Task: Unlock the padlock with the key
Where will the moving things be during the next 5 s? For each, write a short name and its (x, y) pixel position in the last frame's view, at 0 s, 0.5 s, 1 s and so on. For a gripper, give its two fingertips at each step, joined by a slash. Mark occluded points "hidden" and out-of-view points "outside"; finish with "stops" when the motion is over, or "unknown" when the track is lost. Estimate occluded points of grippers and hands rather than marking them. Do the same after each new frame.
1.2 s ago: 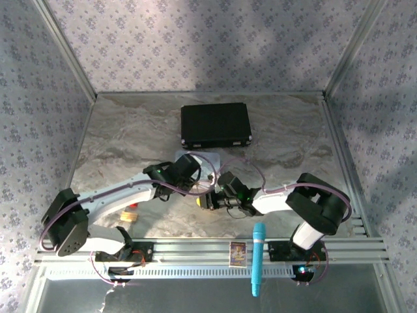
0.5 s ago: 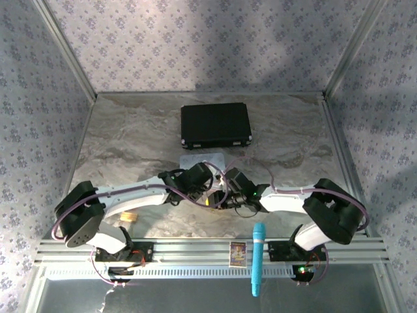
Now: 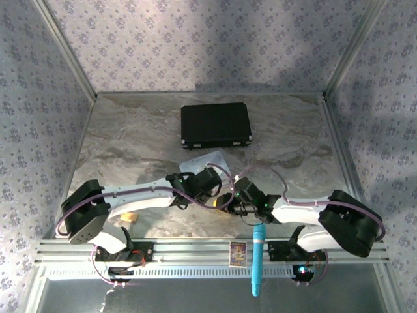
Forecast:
pale blue and pink tin box: (206, 172) (203, 171) (200, 171) (197, 170) (191, 170) (187, 168) stops
brass padlock: hidden hidden hidden hidden (239, 189) (245, 191) (250, 192) stops
robot's left gripper: (201, 184)/(205, 188) (204, 185)/(209, 189) (207, 185)/(211, 188) (205, 184)/(212, 188) (189, 183)/(203, 192) (172, 183)/(189, 194) (156, 177)/(175, 185) (155, 173)/(179, 179) (121, 148)/(146, 143) (103, 163)/(125, 155) (117, 153)/(138, 150)
robot's right gripper: (217, 204)/(220, 205) (218, 201)/(221, 203) (220, 189)/(223, 191) (224, 184)/(227, 186) (237, 189)/(240, 191) (246, 192)/(250, 193) (248, 194)/(257, 194) (244, 181)/(262, 182) (269, 144)/(293, 147) (288, 156)/(310, 160) (281, 151)/(303, 153)

